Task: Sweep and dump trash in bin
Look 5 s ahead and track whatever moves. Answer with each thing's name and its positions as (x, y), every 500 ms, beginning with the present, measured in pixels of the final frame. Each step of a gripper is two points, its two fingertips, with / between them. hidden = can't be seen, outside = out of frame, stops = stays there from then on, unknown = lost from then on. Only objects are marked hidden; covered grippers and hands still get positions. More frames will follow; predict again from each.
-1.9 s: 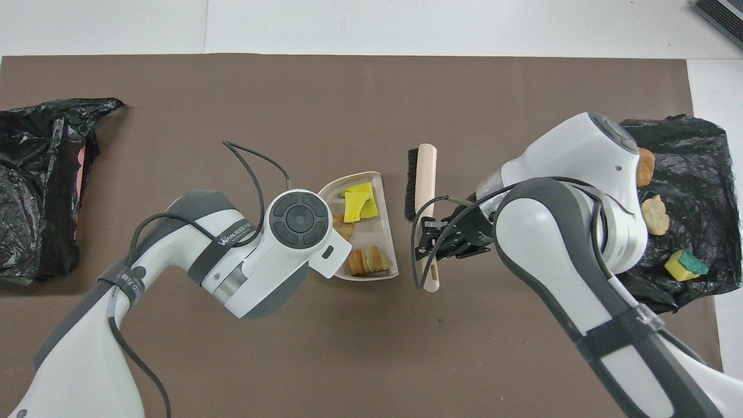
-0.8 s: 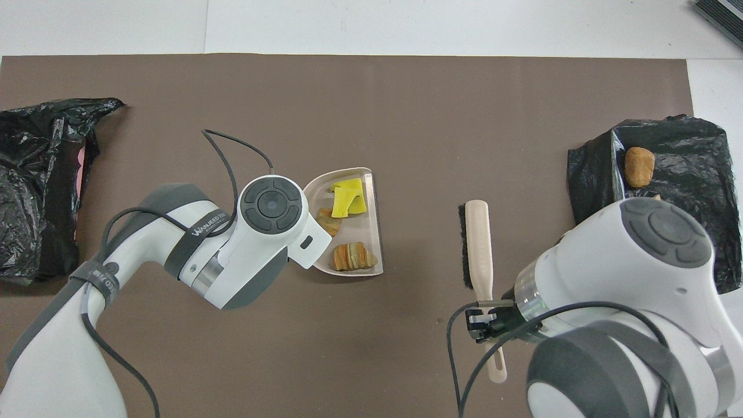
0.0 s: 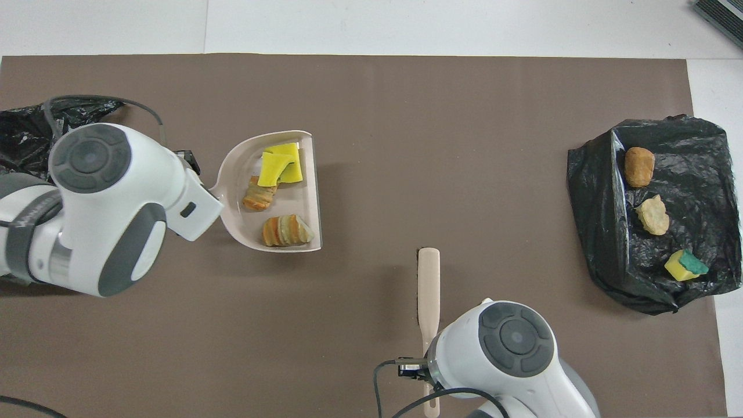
beige dustpan: (258, 193) (144, 183) (40, 191) (3, 193) hidden hidden hidden hidden hidden hidden (48, 148)
beige hand brush: (430, 329) (394, 341) (386, 345) stops
yellow sponge: (280, 165) (169, 152) (60, 158) hidden hidden hidden (6, 188) (5, 187) (7, 185) hidden hidden
striped bread roll: (287, 230) (179, 223) (70, 233) hidden hidden hidden hidden (3, 222) (7, 214) stops
small croissant piece: (259, 194) (154, 185) (46, 195) hidden hidden hidden hidden hidden hidden hidden hidden
robot's left gripper: (197, 205)/(195, 188) (83, 196)/(82, 179) outside outside outside outside outside outside outside outside outside
robot's right gripper: (436, 374)/(422, 373) (395, 385)/(381, 384) (391, 389)/(378, 389) (393, 388)/(380, 387) (405, 386)/(362, 385) (425, 330)/(379, 324) (511, 249)/(461, 245) (607, 217)/(547, 210) (693, 220)/(624, 211) outside/(680, 211) outside/(683, 212)

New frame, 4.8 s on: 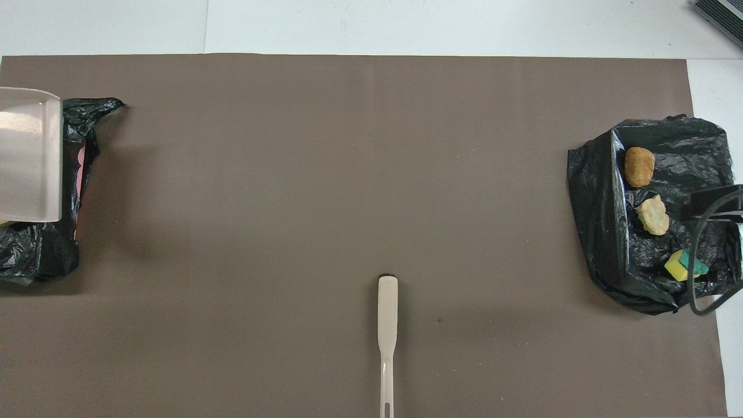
beige dustpan: (5, 156) (104, 138) (183, 135) (260, 144) (321, 143) (353, 140) (371, 152) (382, 162) (388, 165) stops
robot's left gripper: outside (40, 165)/(34, 148) (151, 174)/(138, 162) (244, 187)/(228, 182) (318, 187)/(302, 187) (353, 177)/(338, 177) (379, 191)/(365, 191) (386, 199)/(372, 199) (390, 204)/(376, 203) (396, 202)/(370, 201) (372, 173)/(326, 171)

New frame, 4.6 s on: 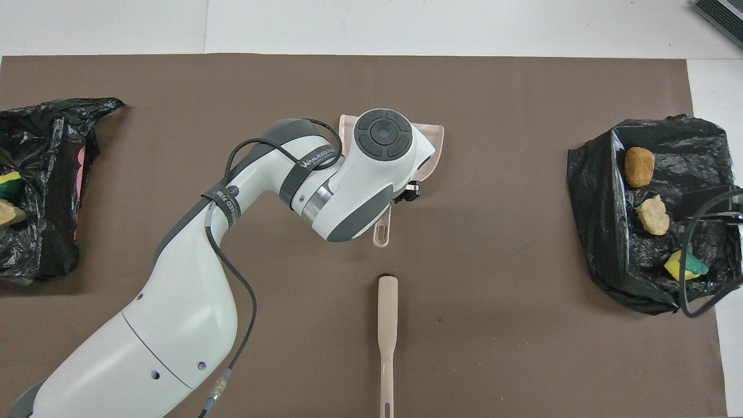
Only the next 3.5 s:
robot's left gripper: (395, 198)/(366, 196) (352, 167)/(305, 165) (286, 167)/(233, 166) (196, 177)/(136, 175) (106, 204)/(40, 199) (58, 221)/outside (35, 225)/outside unknown

